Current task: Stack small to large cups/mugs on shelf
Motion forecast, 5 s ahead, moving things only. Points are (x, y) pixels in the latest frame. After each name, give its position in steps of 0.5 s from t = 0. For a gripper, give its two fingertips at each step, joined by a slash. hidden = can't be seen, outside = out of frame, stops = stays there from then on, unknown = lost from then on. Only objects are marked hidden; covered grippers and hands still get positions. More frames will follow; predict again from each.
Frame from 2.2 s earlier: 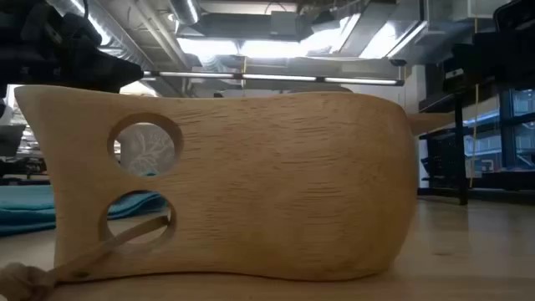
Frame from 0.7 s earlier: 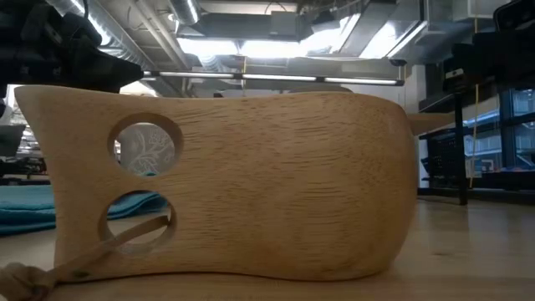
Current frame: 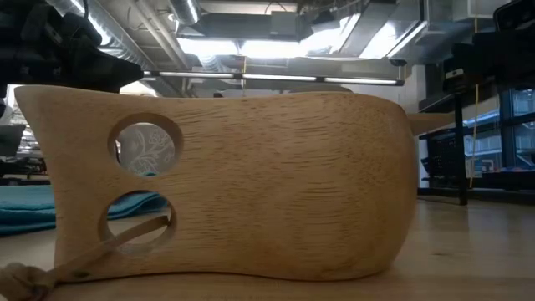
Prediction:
robot's left gripper: (143, 75)/(141, 71) (143, 75)/(141, 71) (143, 75)/(141, 71) (144, 61)/(142, 56) (134, 6)/outside outside (143, 1)/outside (150, 4)/outside (150, 4)/outside (144, 37)/(144, 32) (142, 42)/(141, 38)
robot's right gripper: (472, 39)/(452, 48) (472, 39)/(452, 48) (472, 40)/(452, 47) (458, 14)/(442, 22) outside outside outside outside outside (315, 18)/(322, 27) (327, 26)/(337, 35)

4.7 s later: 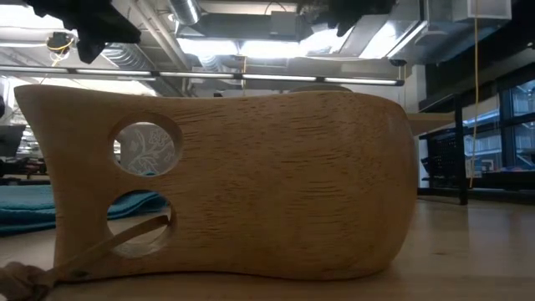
tall beige cup: (327, 140) (327, 140) (327, 140) (327, 140) (327, 140) (327, 140) (327, 140) (330, 108) (329, 63) (312, 62) (329, 68)
robot's left gripper: (142, 42)/(142, 38) (142, 41)/(141, 38) (135, 53)/(134, 49) (135, 53)/(134, 50) (136, 55)/(135, 52) stops
robot's right gripper: (332, 28)/(339, 36) (327, 39)/(340, 47) (344, 64)/(359, 67) (338, 89)/(353, 93) (337, 104)/(352, 109) (334, 110)/(349, 113) (340, 113)/(345, 114) (348, 110)/(349, 110) (339, 35)/(339, 35) (333, 48)/(333, 48) (349, 48)/(349, 48)

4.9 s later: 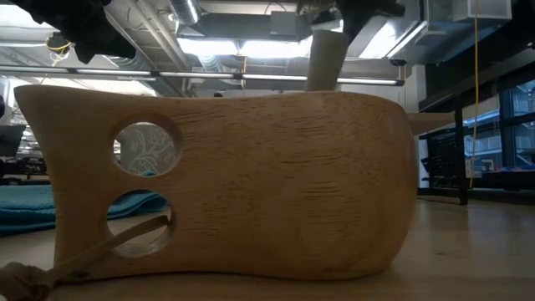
tall beige cup: (324, 67) (345, 73) (384, 69) (395, 73) (400, 76) (400, 77) (400, 77) (398, 81) (396, 85) stops
robot's right gripper: (346, 46)/(346, 46) (363, 58)/(363, 58) (400, 53)/(401, 53) (409, 60)/(409, 60) (411, 61)/(411, 61) (411, 61)/(411, 62) (411, 61)/(412, 62) (410, 61)/(412, 62) (409, 60)/(415, 62) (420, 31)/(425, 35) (403, 9)/(407, 17)

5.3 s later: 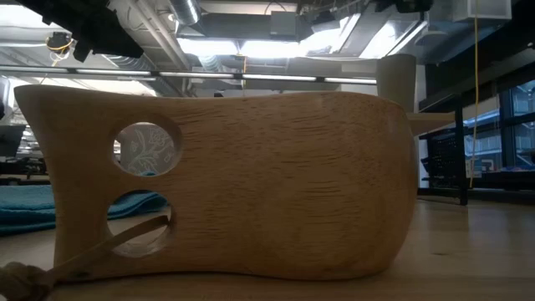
robot's left gripper: (143, 58)/(145, 56) (143, 58)/(145, 56) (140, 64)/(141, 62) (133, 72)/(135, 71) stops
robot's right gripper: (371, 2)/(375, 11) (338, 36)/(342, 44) (277, 79)/(284, 86) (260, 108)/(269, 114) (259, 119)/(267, 125) (258, 118)/(267, 123) (262, 127)/(271, 132) (263, 131)/(272, 136) stops

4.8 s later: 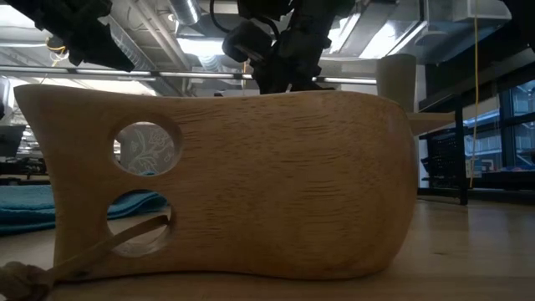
blue and white floral mug: hidden hidden hidden (287, 86) (298, 67) (298, 71) (308, 70) (320, 80) (328, 87) stops
robot's right gripper: (263, 131)/(273, 135) (269, 133)/(271, 135) (271, 116)/(272, 116) (298, 68)/(299, 69) (309, 51)/(310, 51) (314, 62)/(315, 63) (321, 62)/(322, 62) (329, 73)/(330, 74) (335, 85)/(336, 85) (339, 79)/(341, 80) (338, 78)/(341, 80)

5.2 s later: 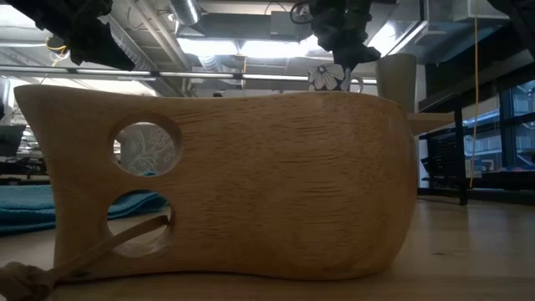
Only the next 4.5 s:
robot's left gripper: (135, 71)/(136, 69) (135, 71)/(136, 70) (135, 71)/(136, 69) (170, 33)/(171, 30) (239, 44)/(240, 41) (284, 85)/(285, 82) (298, 91)/(299, 91) (304, 99)/(304, 99) (309, 91)/(309, 91) (314, 95)/(314, 95)
robot's right gripper: (337, 77)/(341, 80) (339, 73)/(343, 75) (306, 43)/(310, 48) outside/(271, 2) outside outside outside outside stops

